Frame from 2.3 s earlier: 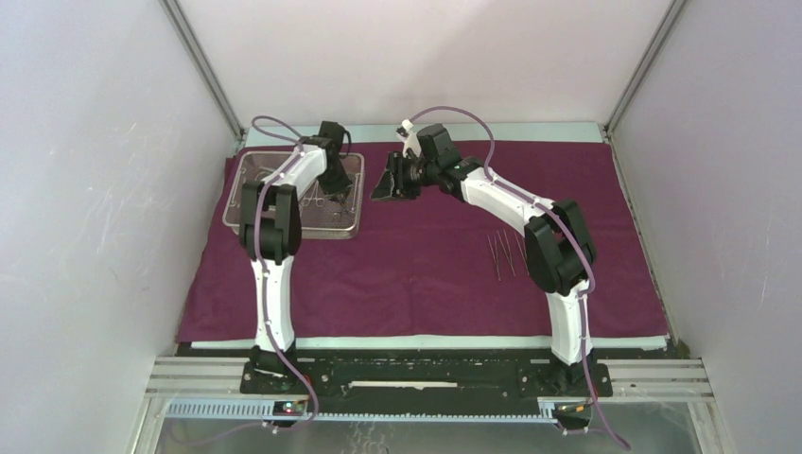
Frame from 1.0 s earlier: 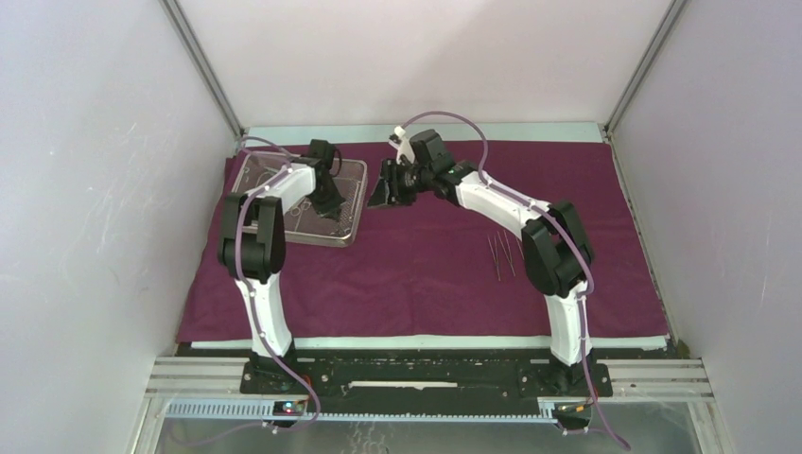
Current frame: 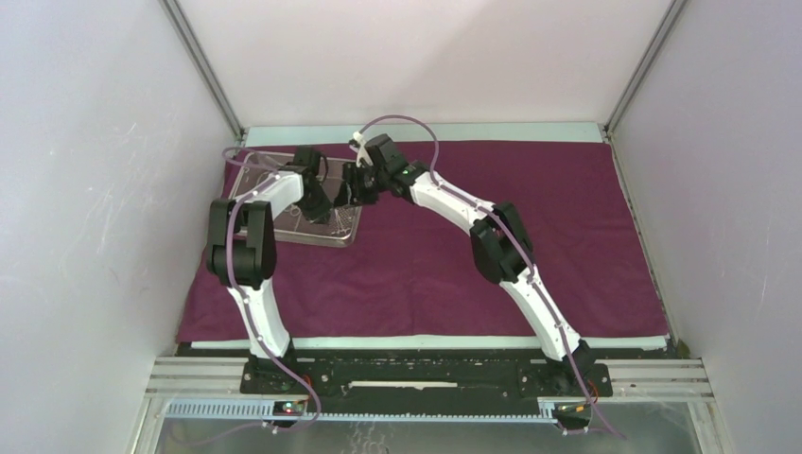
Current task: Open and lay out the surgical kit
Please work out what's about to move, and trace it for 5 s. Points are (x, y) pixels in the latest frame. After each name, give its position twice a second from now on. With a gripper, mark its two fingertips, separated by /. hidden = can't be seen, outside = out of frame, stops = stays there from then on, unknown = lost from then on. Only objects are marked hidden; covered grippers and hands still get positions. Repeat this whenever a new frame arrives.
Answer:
left gripper: (318, 223)/(330, 221) (326, 224)/(337, 220) (336, 224)/(347, 219) (339, 221)/(352, 216) (345, 219)/(358, 214) (346, 217)/(359, 212) (345, 215)/(358, 211) (339, 210)/(353, 206) (339, 206)/(351, 202) stops
right gripper: (333, 206)/(345, 207) (340, 206)/(352, 207) (349, 206)/(362, 208) (364, 189)/(376, 192) (384, 172)/(395, 175) (390, 169)/(400, 171) (392, 172)/(402, 175) (390, 174)/(401, 177) (386, 178)/(398, 180) (381, 180)/(392, 182) (373, 180)/(384, 182)

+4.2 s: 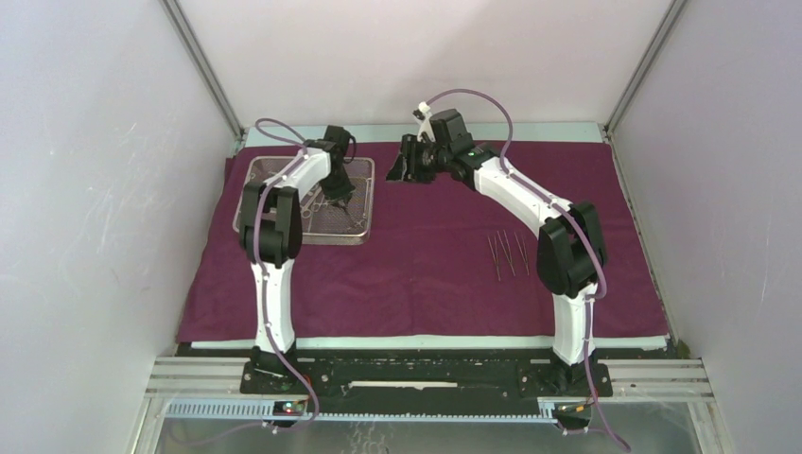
wire mesh metal tray: (306, 199) (306, 199) (306, 199) (306, 199) (306, 199) (306, 199) (312, 200) (352, 201) (389, 202) stops
steel scissors: (311, 203) (311, 203) (311, 203) (309, 203) (308, 203) (307, 203) hidden (348, 200) (385, 204) (385, 201) (382, 198)
steel ring-handled forceps: (350, 217) (348, 217) (346, 217) (344, 218) (343, 218) (341, 218) (346, 215) (381, 205) (421, 203) stops
steel tweezers: (281, 181) (281, 181) (281, 181) hidden hidden hidden hidden hidden (361, 192) (360, 187) (360, 183)
left gripper: (338, 204)/(351, 199) (337, 204)/(350, 199) (335, 202)/(347, 197) (330, 199)/(342, 194) (325, 199)/(338, 194) (323, 218)/(336, 210) (327, 228)/(338, 219) (337, 222)/(348, 213) (325, 194)/(334, 185) (333, 183)/(342, 174) (341, 173)/(350, 165)
right gripper: (385, 179)/(396, 182) (377, 180)/(388, 182) (367, 183)/(379, 184) (349, 197)/(361, 197) (334, 209)/(346, 209) (336, 211)/(349, 211) (344, 211)/(356, 210) (386, 195)/(399, 195) (420, 198)/(434, 198) (415, 198)/(429, 198) (408, 199)/(422, 198)

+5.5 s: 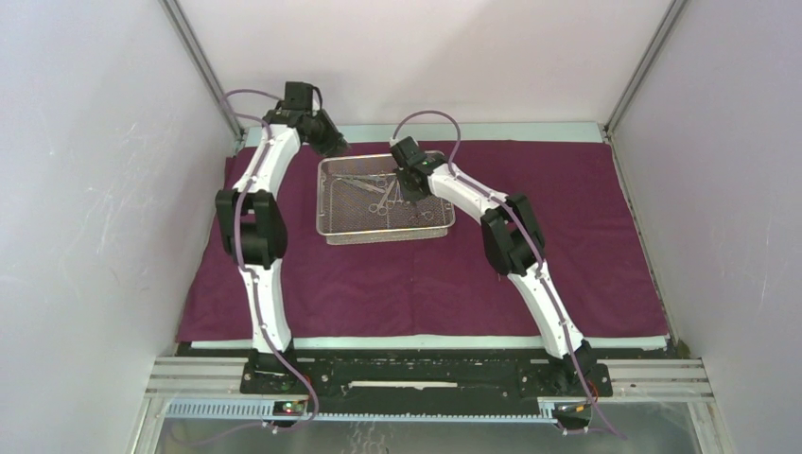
left gripper: (338, 155)/(348, 148) (369, 179)/(380, 170) (382, 191)/(394, 181) (391, 196)/(402, 186) stops
right gripper: (403, 201)/(417, 199) (409, 203)/(423, 202) (414, 199)/(428, 198) (414, 198)/(427, 198) (414, 197)/(427, 197) (418, 202)/(432, 202) (421, 205)/(434, 205) (422, 205)/(436, 205) (422, 206)/(436, 206) (414, 204)/(428, 204) (410, 203)/(423, 203)

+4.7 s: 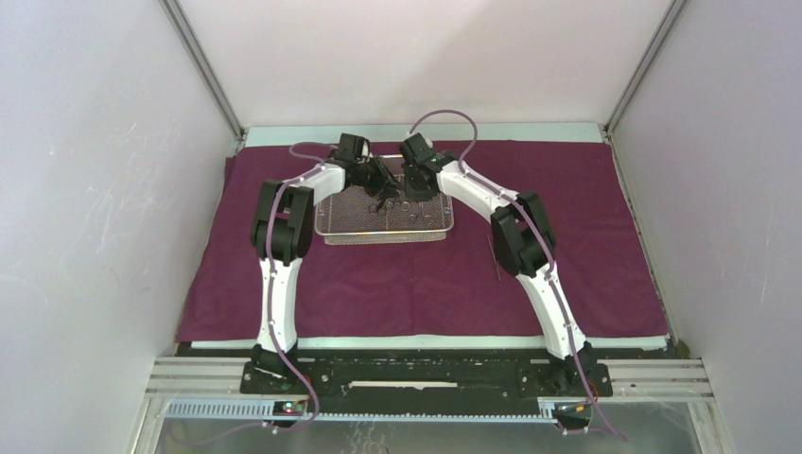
right gripper: (407, 202)/(421, 202) (411, 204)/(425, 204) (414, 204)/(427, 204) (416, 204)/(429, 204) (415, 205)/(429, 205) (415, 207)/(429, 207) (416, 208)/(430, 208) (417, 210)/(431, 210) (416, 216)/(430, 214) stops

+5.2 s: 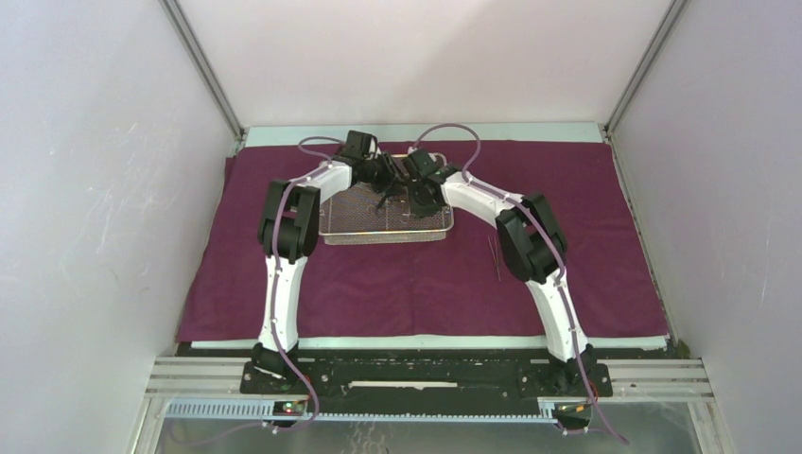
left gripper: (397, 194)/(407, 183) (401, 196)/(412, 185) (403, 196)/(414, 186) (403, 199)/(414, 189) (401, 203)/(413, 192) (399, 209)/(410, 198) (399, 207)/(410, 196) (397, 199)/(409, 185) (396, 194)/(409, 179) (390, 191)/(403, 176) (380, 191)/(393, 176)
right gripper: (414, 218)/(427, 217) (415, 216)/(429, 216) (418, 210)/(431, 210) (417, 207)/(429, 209) (413, 207)/(426, 212) (406, 207)/(420, 213) (404, 206)/(417, 213) (401, 198)/(412, 207) (402, 193)/(412, 203) (407, 182)/(419, 188) (401, 187)/(415, 188)

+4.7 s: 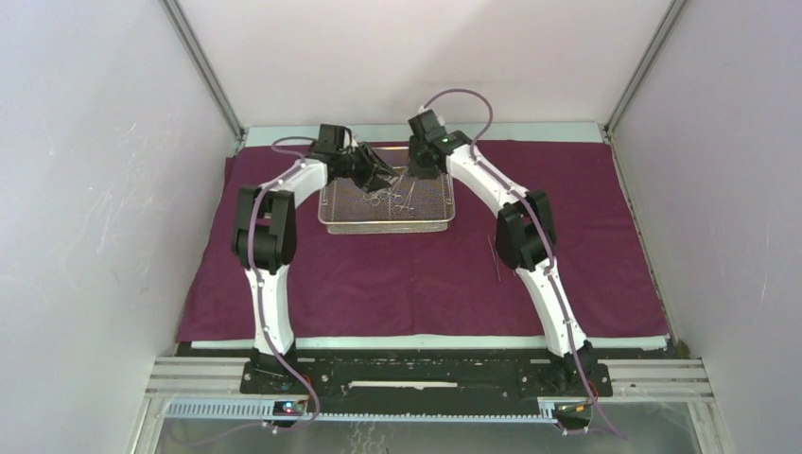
left gripper: (386, 189)/(400, 174) (375, 192)/(386, 177) (372, 194)/(383, 179) (372, 194)/(383, 179) (372, 195)/(383, 180) (372, 195)/(383, 181) (376, 195)/(387, 181) (386, 192)/(398, 178) (393, 190)/(405, 177) stops
right gripper: (409, 176)/(422, 178) (394, 196)/(409, 197) (396, 202)/(411, 202) (403, 204)/(418, 203) (406, 205)/(421, 204) (407, 208)/(422, 207) (409, 209)/(424, 208) (414, 208)/(428, 206) stops

